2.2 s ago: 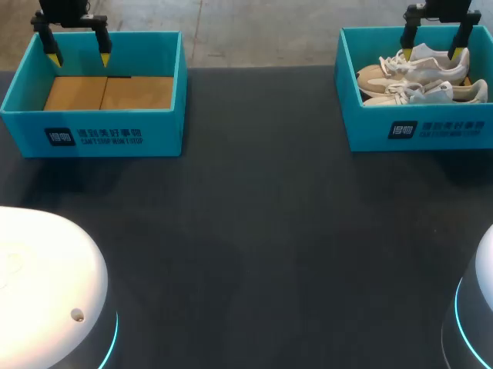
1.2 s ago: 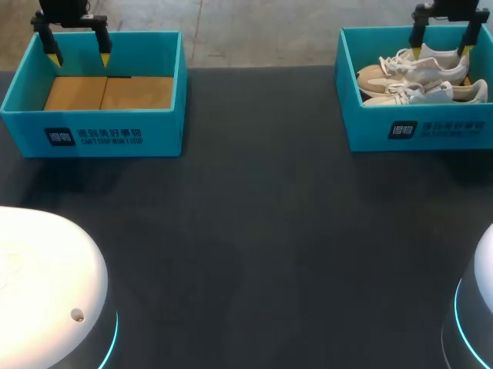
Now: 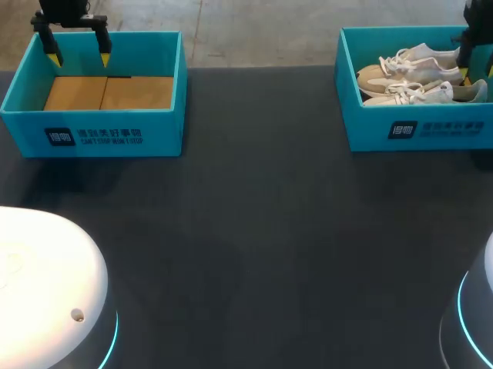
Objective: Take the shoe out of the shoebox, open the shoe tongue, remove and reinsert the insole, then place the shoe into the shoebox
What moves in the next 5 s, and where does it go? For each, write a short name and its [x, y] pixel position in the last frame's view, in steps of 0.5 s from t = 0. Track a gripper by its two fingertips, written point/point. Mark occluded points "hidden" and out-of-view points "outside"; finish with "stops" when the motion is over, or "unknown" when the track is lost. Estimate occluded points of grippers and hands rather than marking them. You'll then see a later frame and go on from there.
white sneaker: [425, 105] [425, 105] [425, 105] [425, 105] [425, 105] [425, 105] [425, 104] [424, 100] [425, 93] [429, 80] [435, 68]
robot's right gripper: [464, 78]/[485, 76] [470, 86]/[491, 85] [470, 92]/outside [470, 97]/outside [466, 104]/[490, 104] [463, 109]/[487, 108] [464, 113]/[485, 113] [472, 112]/[479, 113] [475, 103]/[482, 103] [487, 85]/outside outside

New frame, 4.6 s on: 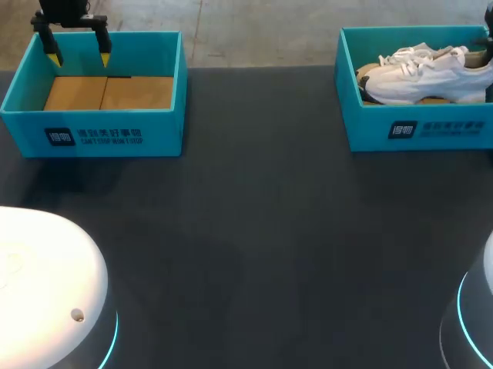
white sneaker: [430, 78] [436, 65] [433, 53] [430, 41] [394, 66] [360, 95] [338, 126] [334, 135] [313, 173] [292, 211] [279, 229]
robot's right gripper: [489, 81]/outside outside outside outside [466, 61]/[475, 60] [431, 96]/[440, 96] [413, 125]/[422, 125] [411, 135]/[420, 135] [384, 181]/[393, 181] [364, 211]/[372, 212] [354, 231]/[362, 232]

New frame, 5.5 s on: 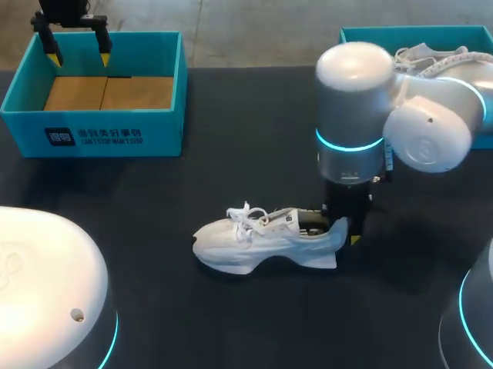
white sneaker: [270, 241] [261, 248] [261, 252] stops
robot's right gripper: [341, 241]/[349, 241] [330, 247]/[337, 247] [332, 251]/[339, 251] [332, 255]/[340, 255] [328, 255]/[341, 255] [313, 243]/[356, 242] [324, 218]/[368, 214] [346, 216]/[385, 204] [360, 224]/[391, 207] [361, 229]/[383, 207] [380, 242]/[384, 210]

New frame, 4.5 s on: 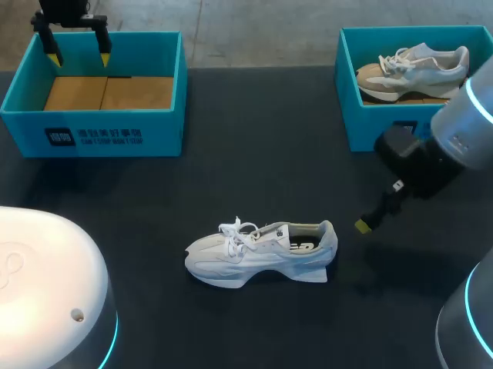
robot's right gripper: [361, 229]/[383, 207] [380, 242]/[384, 210] [379, 244]/[382, 210] [379, 249]/[378, 214] [377, 256]/[375, 220] [382, 261]/[375, 226] [367, 261]/[359, 227] [349, 266]/[342, 232] [341, 271]/[337, 237] [333, 270]/[332, 236] [330, 267]/[329, 234]

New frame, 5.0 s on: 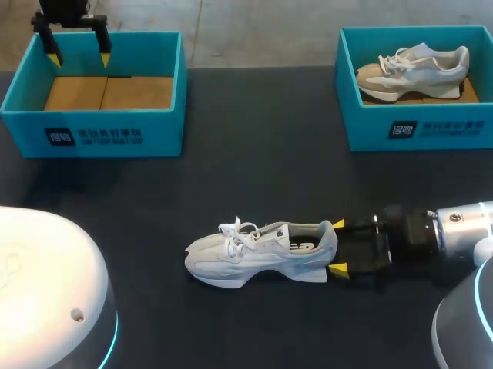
robot's right gripper: [330, 267]/[329, 234] [327, 268]/[326, 234] [322, 268]/[321, 234] [316, 268]/[315, 234] [312, 268]/[311, 233] [310, 267]/[308, 233] [306, 267]/[303, 233] [301, 268]/[298, 233] [299, 269]/[296, 235] stops

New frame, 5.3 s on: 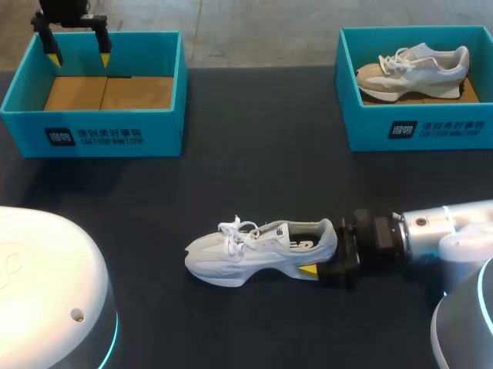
robot's left gripper: [64, 63]/[104, 63] [64, 63]/[104, 63] [64, 65]/[105, 64] [92, 71]/[135, 69] [126, 98]/[170, 93] [134, 101]/[178, 97] [141, 105]/[185, 99] [159, 141]/[205, 136] [193, 167]/[239, 167] [218, 181]/[263, 185] [235, 197]/[280, 203]

